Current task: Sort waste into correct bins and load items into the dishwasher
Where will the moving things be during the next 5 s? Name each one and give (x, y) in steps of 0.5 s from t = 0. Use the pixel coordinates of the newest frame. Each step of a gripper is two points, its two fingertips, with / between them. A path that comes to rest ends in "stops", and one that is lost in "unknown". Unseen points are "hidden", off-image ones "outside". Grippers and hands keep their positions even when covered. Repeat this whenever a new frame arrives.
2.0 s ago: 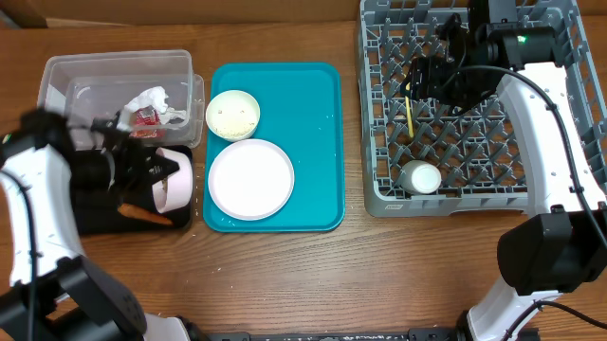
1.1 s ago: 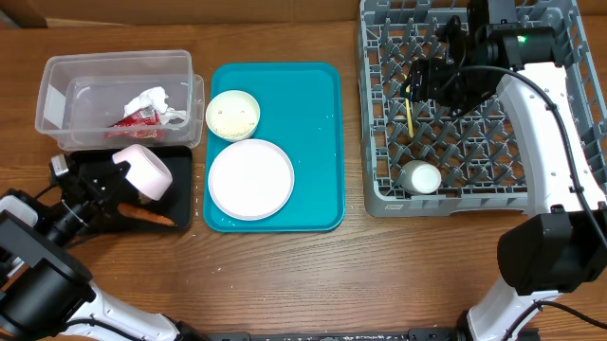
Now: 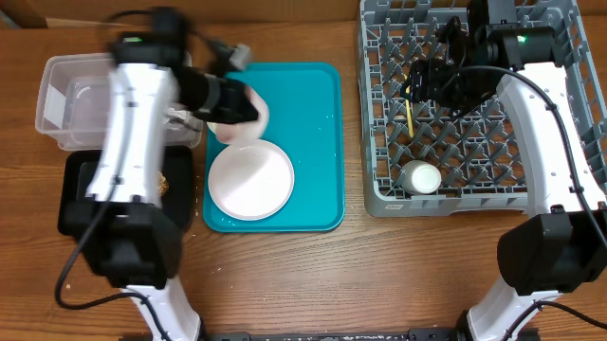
pink bowl: (239, 116) (245, 154) (249, 177) (249, 177) (249, 177) (249, 177) (249, 177) (250, 181) stops
white bowl: (232, 116) (232, 116) (232, 116) (232, 116) (232, 116) (232, 116) (232, 116) (232, 118) (230, 104) (214, 102) (167, 150)
white rice: hidden hidden (233, 122) (233, 122) hidden hidden hidden hidden hidden hidden (152, 169)
robot's left gripper: (261, 120)/(261, 120) (265, 162)/(265, 162) (261, 177)/(281, 182) (258, 108)/(290, 115) (262, 116)/(273, 118) (261, 123)/(274, 125) (252, 106)/(264, 107) (260, 125)/(261, 125) (255, 106)/(255, 106) (243, 93)/(243, 93) (192, 150)/(193, 150)

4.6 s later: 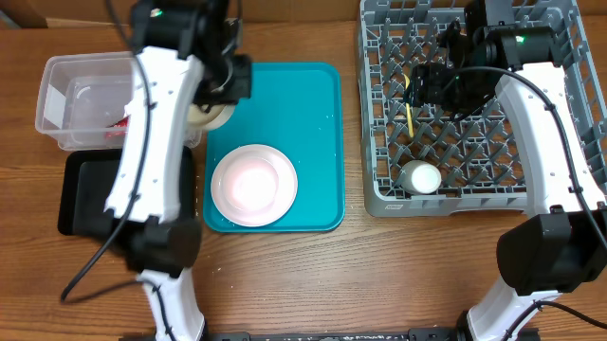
white bowl: (209, 104) (156, 161) (138, 173) (107, 163) (103, 156) (88, 155) (85, 154) (101, 137) (181, 89) (265, 66) (268, 94)
white rice: hidden (152, 169) hidden (99, 201) (104, 197) stops
robot's left gripper: (233, 103)/(233, 103) (186, 151)/(186, 151) (150, 162)/(150, 162) (115, 150)/(115, 150) (106, 144)/(106, 144) (83, 142)/(83, 142) (77, 140)/(76, 140) (80, 138)/(80, 138) (211, 57)/(211, 57) (299, 74)/(299, 74) (293, 108)/(295, 109)
robot's right gripper: (405, 99)/(441, 104) (406, 104)/(442, 109) (406, 108)/(443, 113) (409, 117)/(446, 122) (405, 118)/(442, 123) (405, 118)/(442, 123) (405, 119)/(443, 123) (405, 117)/(442, 121) (405, 115)/(442, 119) (404, 112)/(440, 116) (402, 107)/(438, 111)

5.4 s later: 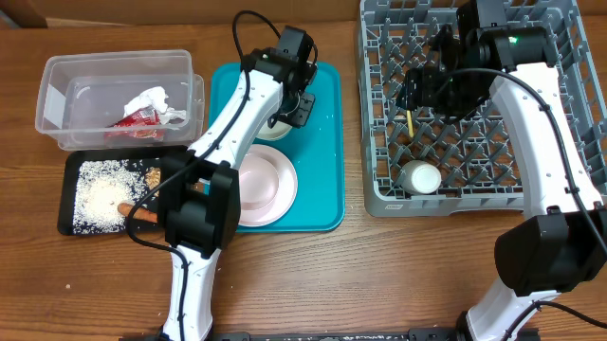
white bowl: (270, 116) (278, 115) (276, 118) (276, 118) (285, 124) (362, 19) hidden hidden hidden (417, 10) (416, 11)
robot's left gripper: (284, 113)/(297, 117) (198, 49)/(226, 46) (175, 60)/(203, 54) (171, 61)/(200, 54) (169, 62)/(201, 54) (160, 65)/(210, 52) stops
robot's right gripper: (398, 103)/(433, 107) (343, 79)/(377, 83) (293, 108)/(318, 112) (299, 125)/(311, 127) (313, 126)/(313, 126) (419, 9)/(420, 9) outside outside (415, 14)/(445, 15) outside/(472, 2) (424, 7)/(436, 22)

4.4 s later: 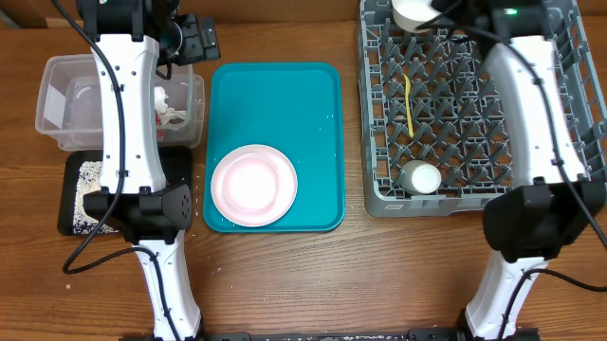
white bowl: (417, 9) (415, 10) (417, 12) (410, 15) hidden hidden (423, 21) (414, 18) (409, 11) (410, 16) (405, 26)
robot's right gripper: outside/(468, 0) (428, 5)/(440, 20) (419, 21)/(429, 36) (422, 33)/(422, 34) (455, 18)/(455, 18) outside (437, 27)/(437, 27) (426, 29)/(427, 29) (424, 20)/(424, 20) (425, 26)/(425, 26) (420, 32)/(423, 32)

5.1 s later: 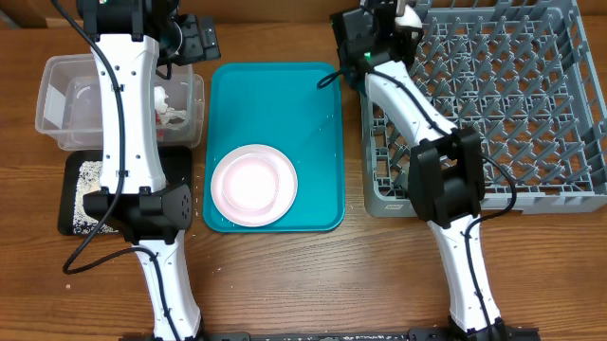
pink bowl: (251, 183) (251, 183) (251, 183) (251, 183) (262, 184) (267, 184) (273, 176) (298, 132) (322, 88) (412, 68) (432, 78)
white bowl: (403, 28) (385, 54) hidden (384, 52) stops
robot's right gripper: (413, 35)/(421, 35) (363, 44)/(383, 42) (312, 88)/(337, 84) (273, 174)/(286, 172) (278, 186)/(287, 184) (273, 172)/(291, 169) (294, 182)/(305, 180) (304, 179)/(304, 179) (375, 86)/(375, 86) (468, 60)/(468, 60) (447, 79)/(447, 79)

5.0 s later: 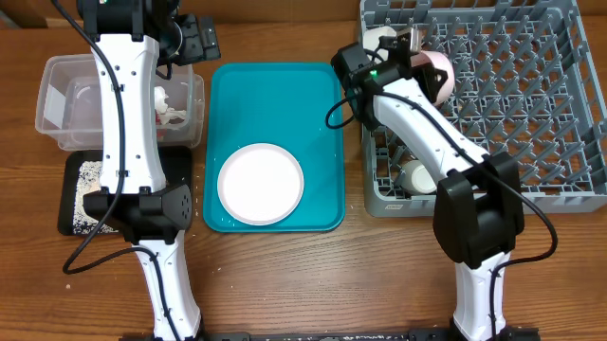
pink bowl: (432, 78) (413, 83) (395, 107) stops
pale pink plate: (260, 184) (260, 184) (260, 184) (260, 184) (260, 184) (263, 182) (284, 166) (401, 37) (471, 22) (453, 49) (438, 66)
robot's right gripper: (447, 79)/(447, 79) (420, 87)/(420, 87) (375, 115)/(400, 104) (314, 123)/(346, 113) (290, 176)/(311, 173) (298, 188)/(298, 187) (322, 166)/(322, 166) (473, 44)/(473, 45) (504, 44)/(504, 45) (484, 60)/(484, 60) (442, 68)/(487, 76)

